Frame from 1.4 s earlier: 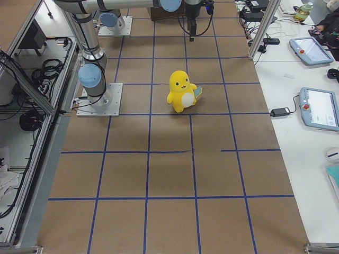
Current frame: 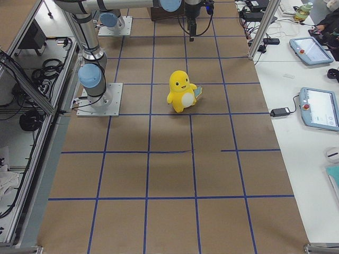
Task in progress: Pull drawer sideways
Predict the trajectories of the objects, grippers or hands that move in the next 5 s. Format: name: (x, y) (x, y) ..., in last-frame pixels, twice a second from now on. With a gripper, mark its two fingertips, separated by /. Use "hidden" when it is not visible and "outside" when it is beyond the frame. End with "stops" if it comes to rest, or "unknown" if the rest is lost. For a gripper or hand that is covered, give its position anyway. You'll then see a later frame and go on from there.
robot's left gripper: outside outside outside outside outside/(183, 6) outside/(183, 7) outside/(183, 7) outside/(183, 4) outside/(182, 2) stops

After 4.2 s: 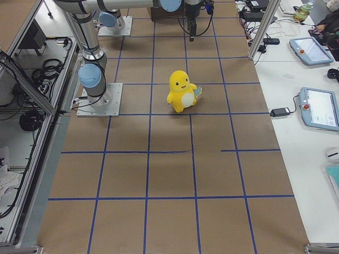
robot's left gripper: outside/(181, 3) outside/(180, 3) outside/(180, 3) outside/(178, 4) outside/(177, 4) outside/(176, 4) outside/(176, 3) outside/(176, 1) stops

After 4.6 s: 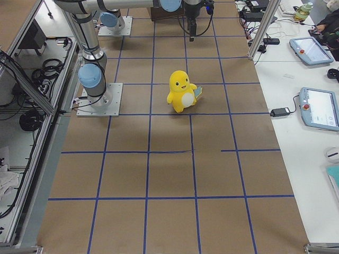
robot's left gripper: outside/(176, 0) outside outside outside outside/(176, 0) outside/(177, 2) stops

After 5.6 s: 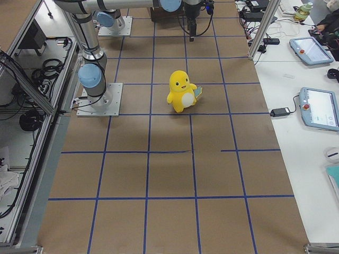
robot's left gripper: (177, 1)/(178, 3) (176, 1)/(177, 3) (176, 1)/(176, 3) (177, 1)/(177, 3) (177, 1)/(177, 3) (177, 2)/(177, 4) (177, 2)/(178, 4) (178, 4)/(179, 6) (179, 5)/(179, 8) (180, 7)/(180, 9) (180, 8)/(180, 10)

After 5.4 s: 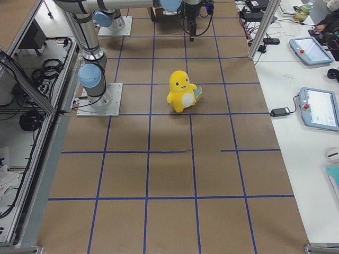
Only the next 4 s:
robot's left gripper: (179, 9)/(180, 12) (178, 6)/(182, 16) (185, 1)/(188, 12) outside/(192, 0) outside outside outside stops

